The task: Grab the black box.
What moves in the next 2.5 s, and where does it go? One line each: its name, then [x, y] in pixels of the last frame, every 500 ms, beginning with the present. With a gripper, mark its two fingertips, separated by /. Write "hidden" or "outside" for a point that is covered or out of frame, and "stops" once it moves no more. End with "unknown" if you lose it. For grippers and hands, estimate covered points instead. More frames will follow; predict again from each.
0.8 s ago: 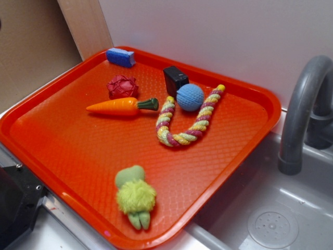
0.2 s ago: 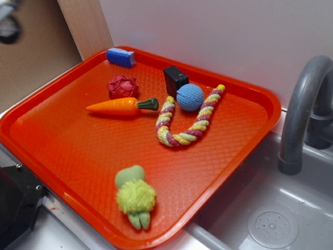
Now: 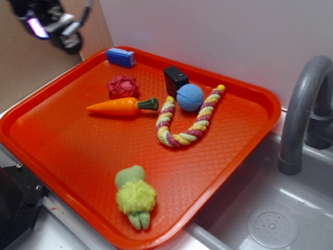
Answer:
robot's right gripper: [54, 37]/[76, 47] [143, 39]/[171, 43] [153, 48]/[192, 44] [154, 64]/[192, 53] [167, 86]/[203, 76] [172, 95]/[196, 88]

